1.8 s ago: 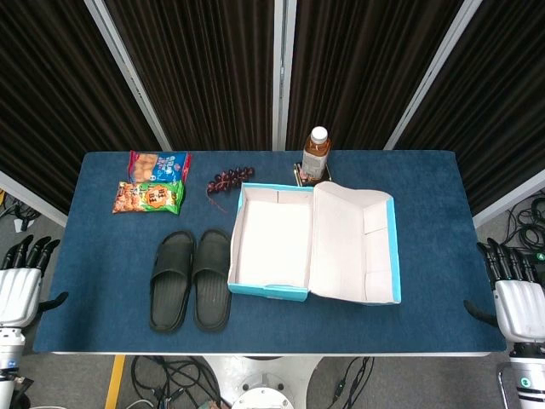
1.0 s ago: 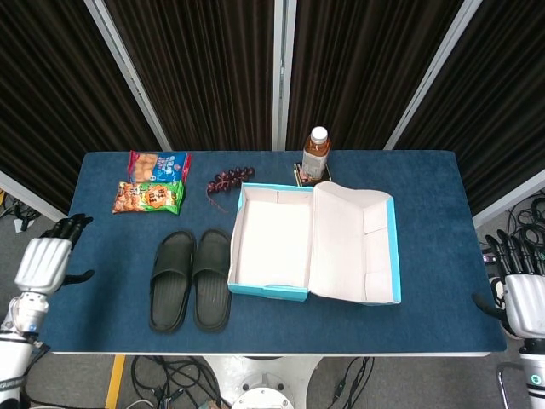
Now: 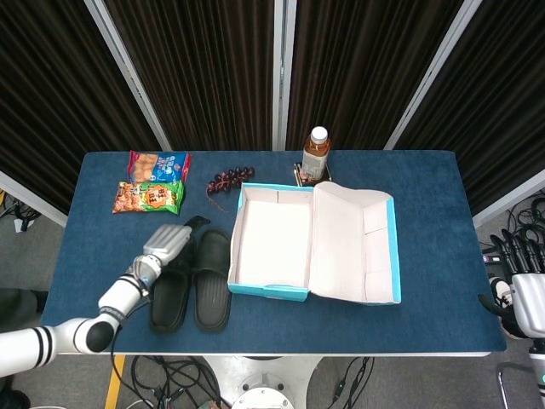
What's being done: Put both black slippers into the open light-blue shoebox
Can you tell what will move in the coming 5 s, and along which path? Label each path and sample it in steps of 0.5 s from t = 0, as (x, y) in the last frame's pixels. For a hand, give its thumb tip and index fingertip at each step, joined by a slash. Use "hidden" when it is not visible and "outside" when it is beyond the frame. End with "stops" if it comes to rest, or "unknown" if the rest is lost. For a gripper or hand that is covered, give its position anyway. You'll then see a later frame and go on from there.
black slipper: (212, 279) (212, 279) (211, 277) (205, 268) (203, 234) (249, 210) (281, 216) (290, 229) (292, 233) stops
left robot hand: (195, 266)/(209, 222) (203, 268)/(221, 238) (201, 265)/(215, 239) (196, 257)/(206, 232) (191, 229)/(199, 193) (231, 207)/(238, 167) (265, 212)/(273, 173) (275, 225)/(283, 187) (278, 231)/(285, 193) (278, 233)/(287, 185) (280, 239)/(288, 186)
right robot hand: (479, 296)/(491, 235) (479, 297)/(492, 237) (482, 296)/(494, 236) (484, 296)/(496, 235) (486, 295)/(499, 236) (487, 295)/(499, 234) stops

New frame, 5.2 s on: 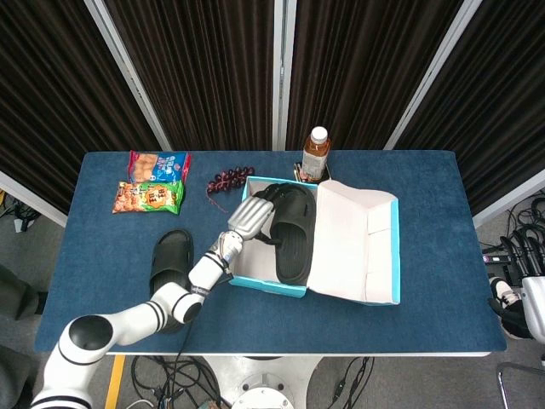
left robot hand: (281, 242)/(288, 187) (262, 252)/(279, 210) (260, 258)/(281, 222) (264, 258)/(286, 225) (275, 270)/(300, 244) (290, 292)/(317, 275) (290, 295)/(315, 277) (278, 291)/(300, 268) (245, 273)/(265, 245) (174, 257)/(185, 219) (155, 282)/(162, 238)
right robot hand: (489, 299)/(501, 237) (487, 300)/(499, 238) (488, 301)/(499, 238) (486, 300)/(497, 238) (486, 300)/(496, 239) (488, 302)/(499, 239) (489, 302)/(500, 240) (487, 301)/(497, 239) (487, 301)/(497, 239) (479, 299)/(488, 238) (476, 299)/(483, 238)

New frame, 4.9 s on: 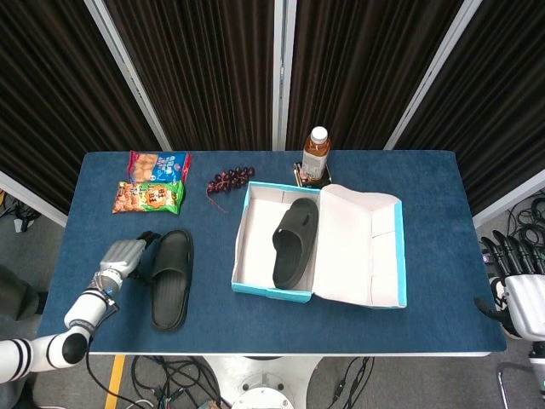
black slipper: (171, 279) (171, 279) (172, 256) (226, 221) (253, 228) (269, 231) (268, 232) (265, 236) (253, 233) stops
left robot hand: (153, 284)/(160, 237) (160, 276)/(169, 243) (159, 253)/(166, 216) (207, 222)/(210, 178) (235, 226)/(242, 186) (253, 227)/(261, 190) (252, 230)/(259, 193) (251, 239)/(257, 199) (239, 237)/(252, 189) (244, 239)/(259, 201) (247, 239)/(260, 206)
right robot hand: (475, 299)/(482, 238) (479, 301)/(487, 239) (481, 302)/(490, 240) (480, 301)/(490, 239) (481, 301)/(491, 239) (483, 301)/(493, 239) stops

